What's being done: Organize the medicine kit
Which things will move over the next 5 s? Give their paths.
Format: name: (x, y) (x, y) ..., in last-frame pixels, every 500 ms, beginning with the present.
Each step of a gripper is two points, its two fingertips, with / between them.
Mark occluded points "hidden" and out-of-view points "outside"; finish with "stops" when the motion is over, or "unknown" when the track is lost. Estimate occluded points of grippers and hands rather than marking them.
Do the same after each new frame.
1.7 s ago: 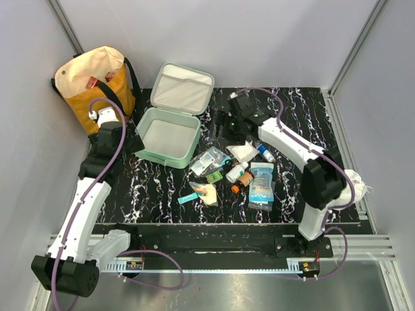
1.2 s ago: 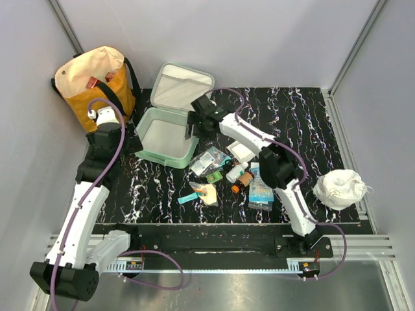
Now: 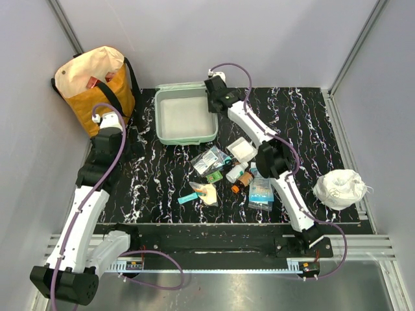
mint green medicine case: (186, 114) (198, 123) (201, 125) stops
clear bag of wipes: (207, 161) (206, 166) (204, 174) (202, 178) stops
small green box: (214, 177) (216, 181) (220, 189) (222, 192) stops
bag with cream gloves: (206, 193) (206, 197) (208, 204) (209, 207) stops
black-handled scissors: (222, 165) (222, 168) (221, 172) (220, 174) stops
robot's left gripper: (115, 151)/(139, 145) (121, 153)/(145, 147) (131, 154)/(154, 150) (137, 156)/(158, 153) (144, 149)/(165, 148) (149, 149)/(169, 150) (151, 149)/(171, 151) (151, 149)/(171, 151) (152, 150)/(172, 152) (148, 149)/(169, 151) (138, 153)/(161, 153)
robot's right gripper: (214, 108)/(214, 108) (226, 119)/(226, 119) (224, 125)/(237, 124) (239, 135)/(257, 139) (243, 162)/(258, 169) (241, 159)/(256, 161) (236, 162)/(250, 165) (230, 171)/(241, 174) (232, 165)/(245, 170) (240, 161)/(256, 166) (236, 156)/(253, 162)

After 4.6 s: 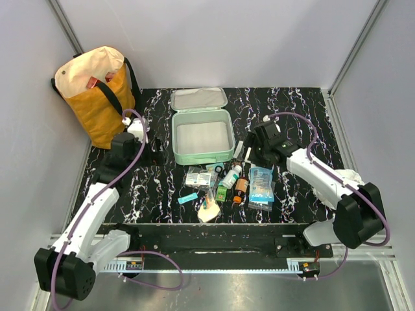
brown bottle with orange cap: (241, 190) (241, 190) (241, 190) (241, 190) (241, 190) (241, 190) (242, 190) (244, 189) (234, 166) (224, 141) (210, 123)
robot's left gripper: (146, 151)/(167, 152) (138, 154)/(160, 153) (138, 153)/(160, 152) (138, 155)/(160, 154) (139, 157)/(161, 156) (139, 157)/(161, 156) (139, 157)/(161, 156) (139, 157)/(161, 156) (139, 157)/(161, 156) (140, 157)/(162, 156) (155, 152)/(175, 149)
robot's right gripper: (239, 158)/(256, 164) (238, 162)/(255, 168) (239, 174)/(255, 181) (232, 188)/(247, 193) (230, 195)/(244, 200) (232, 196)/(244, 199) (234, 198)/(244, 199) (240, 197)/(247, 198) (245, 177)/(252, 177) (232, 146)/(238, 142) (217, 132)/(220, 126)

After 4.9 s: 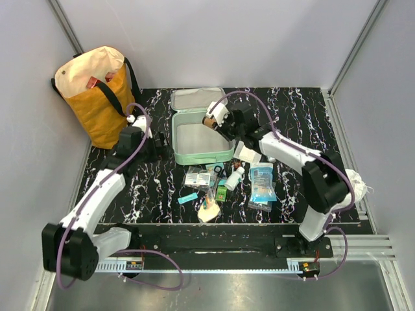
brown bottle with orange cap: (212, 124) (195, 121) (190, 123) (187, 127) stops
robot's left gripper: (153, 153)/(173, 150) (162, 153)/(180, 150) (154, 149)/(173, 144) (149, 147)/(169, 144) (148, 146)/(167, 143) (148, 146)/(168, 142) (149, 145)/(168, 142) (149, 143)/(169, 140) (151, 145)/(170, 143) (177, 154)/(195, 162) (212, 162)/(228, 176)
robot's right gripper: (219, 131)/(222, 126) (203, 125)/(203, 119) (197, 128)/(197, 122) (192, 130)/(192, 124) (192, 128)/(192, 122) (190, 129)/(190, 118) (192, 121)/(194, 108) (224, 102)/(243, 98) (247, 153)/(262, 159) (244, 157)/(260, 158) (266, 141)/(283, 146)

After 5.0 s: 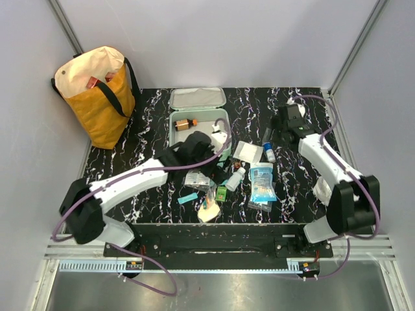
white bottle with green label: (235, 179) (235, 179) (235, 179) (235, 179) hidden hidden hidden hidden (185, 133) stops
robot's left gripper: (213, 162)/(229, 176) (226, 169)/(242, 181) (230, 176)/(244, 185) (232, 177)/(244, 184) (233, 179)/(240, 185) (229, 150)/(234, 160) (188, 125)/(193, 133) (185, 126)/(190, 138) (181, 120)/(195, 134) (155, 123)/(174, 121) (170, 141)/(185, 136)
robot's right gripper: (267, 140)/(284, 145) (282, 128)/(300, 137) (282, 132)/(300, 141) (281, 135)/(299, 144) (281, 136)/(299, 145) (280, 137)/(298, 145) (272, 138)/(289, 147) (258, 135)/(272, 142) (244, 128)/(256, 134) (207, 126)/(215, 128) (201, 120)/(208, 122)

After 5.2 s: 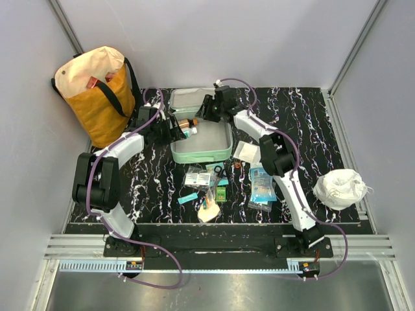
mint green medicine case: (200, 126) (202, 126) (203, 126) (203, 126) (204, 126) (204, 126) (204, 126) (207, 127) (209, 127) stops
brown bottle with orange cap: (187, 123) (188, 125) (189, 126) (189, 126) (191, 126) (191, 126) (190, 125) (192, 126) (195, 128) stops
white bottle with green label: (186, 133) (188, 135) (189, 136) (189, 136) (191, 136) hidden hidden hidden (198, 138) stops
white gauze packet: (248, 152) (248, 152) (248, 152) (248, 152) (249, 152) (249, 152) (249, 152) (253, 151) (257, 151) stops
robot's right gripper: (196, 117)/(203, 119) (192, 124)/(198, 126) (197, 120)/(206, 121) (192, 135)/(193, 135) (191, 145)/(191, 145) (185, 141)/(185, 141) (182, 138)/(183, 138) (183, 135)/(188, 135) (215, 109)/(224, 111) (274, 127)/(284, 133) (275, 148)/(286, 152)

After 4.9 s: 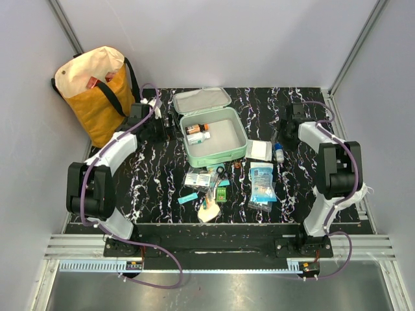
white roll with blue label: (278, 152) (257, 146) (233, 140) (208, 134) (199, 139) (200, 141) (200, 141) (201, 146) stops
robot's left gripper: (165, 140)/(182, 136) (164, 140)/(182, 137) (163, 140)/(181, 136) (149, 137)/(169, 134) (148, 142)/(168, 138) (148, 142)/(168, 138) (145, 141)/(166, 137) (144, 140)/(165, 137) (150, 140)/(169, 138) stops
robot's right gripper: (274, 145)/(285, 149) (279, 152)/(285, 154) (265, 131)/(269, 133) (209, 126)/(212, 130) (202, 133)/(204, 137) (202, 137)/(204, 142) (195, 132)/(200, 141) (216, 111)/(225, 119) (216, 135)/(221, 136) (225, 141)/(226, 141) (225, 144)/(226, 144)

